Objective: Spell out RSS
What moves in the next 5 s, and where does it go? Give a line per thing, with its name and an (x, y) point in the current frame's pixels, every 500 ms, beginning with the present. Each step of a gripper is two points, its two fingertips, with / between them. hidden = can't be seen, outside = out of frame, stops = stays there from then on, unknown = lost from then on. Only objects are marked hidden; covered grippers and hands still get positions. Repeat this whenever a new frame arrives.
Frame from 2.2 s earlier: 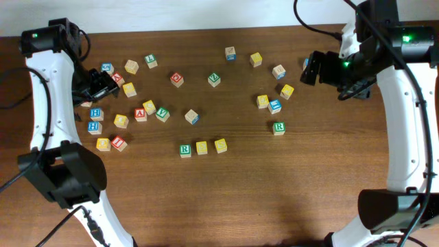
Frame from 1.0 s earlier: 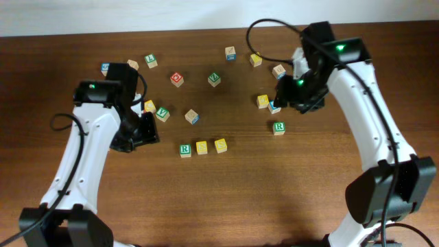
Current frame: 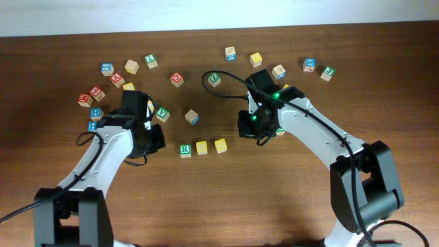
green R letter block: (185, 151) (185, 151) (185, 151) (186, 151) (190, 152) (192, 152) (192, 151) (194, 150) stops
robot's left gripper: (153, 146)/(153, 146) (156, 154)/(156, 154) (165, 143)/(165, 143) (174, 149)/(174, 149) (180, 149)/(180, 149) (181, 158)/(181, 158) (183, 152)/(183, 152) (184, 147)/(184, 147) stops
robot's right gripper: (243, 134)/(244, 134) (235, 137)/(235, 137) (234, 139)/(234, 139) (234, 142)/(234, 142) (225, 145)/(225, 145) (224, 144)/(225, 144) (224, 145)/(224, 145) stops

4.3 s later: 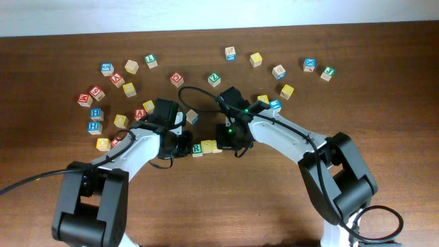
robot's left gripper: (187, 149)/(187, 149) (179, 150)/(179, 150) (187, 146)/(187, 146) (178, 150)/(178, 150) (167, 160)/(167, 160) (175, 179)/(175, 179) (181, 183)/(181, 183) (185, 191)/(185, 191) (182, 207)/(182, 207) (194, 185)/(194, 185) (193, 162)/(193, 162)
robot's right gripper: (224, 145)/(224, 145) (224, 147)/(224, 147) (224, 148)/(224, 148) (229, 146)/(229, 146) (253, 138)/(253, 138) (266, 117)/(266, 117) (263, 109)/(296, 114) stops

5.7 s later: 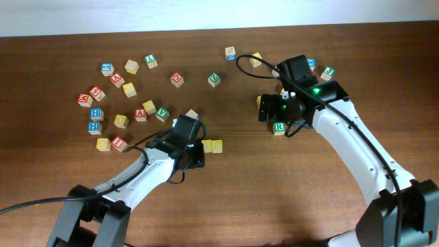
robot's left gripper: (192, 156)/(192, 156) (194, 155)/(194, 155) (195, 153)/(195, 153) (184, 151)/(184, 151) (164, 145)/(164, 145) (139, 154)/(139, 154) stops
robot's right gripper: (263, 112)/(296, 117) (263, 113)/(296, 118) (264, 113)/(296, 118) (267, 128)/(268, 128) (231, 154)/(231, 154) (219, 156)/(219, 156) (221, 147)/(221, 147) (227, 150)/(228, 150) (215, 161)/(215, 161) (212, 155)/(213, 155) (210, 153)/(211, 153)

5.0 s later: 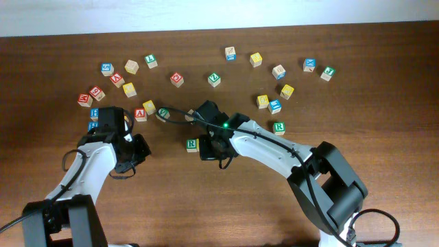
robot's left gripper: (140, 156)/(140, 156) (141, 155)/(141, 155) (171, 139)/(171, 139) (180, 143)/(180, 143) (181, 144)/(181, 144) (184, 143)/(184, 143) (185, 145)/(185, 145) (160, 133)/(162, 132) (135, 131)/(167, 122) stops
robot's right gripper: (211, 153)/(211, 153) (210, 159)/(210, 159) (232, 139)/(232, 139) (222, 143)/(222, 143) (217, 145)/(218, 145) (221, 144)/(221, 145) (226, 145)/(226, 145) (258, 128)/(260, 128) (297, 150)/(339, 152) (294, 153)/(335, 154) (293, 152)/(334, 153)

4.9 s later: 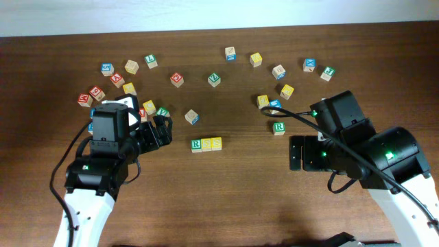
robot's right gripper: (293, 153)/(334, 153) (312, 157)/(356, 159) (336, 171)/(382, 174) (343, 177)/(389, 181) (345, 176)/(392, 181) (346, 176)/(393, 182) (354, 173)/(399, 184) (329, 156)/(368, 158) (320, 143)/(357, 142) (304, 151)/(340, 145) (309, 149)/(344, 147)

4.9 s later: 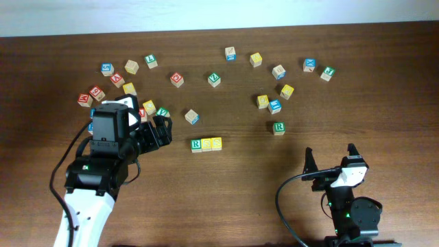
robot's left gripper: (134, 132)/(167, 122) (134, 132)/(167, 122) (134, 132)/(167, 122) (114, 140)/(149, 128) (102, 172)/(139, 159) (102, 170)/(142, 167) (99, 158)/(140, 155) (98, 154)/(138, 150) (95, 160)/(133, 152) (105, 158)/(143, 156) (103, 159)/(141, 155)

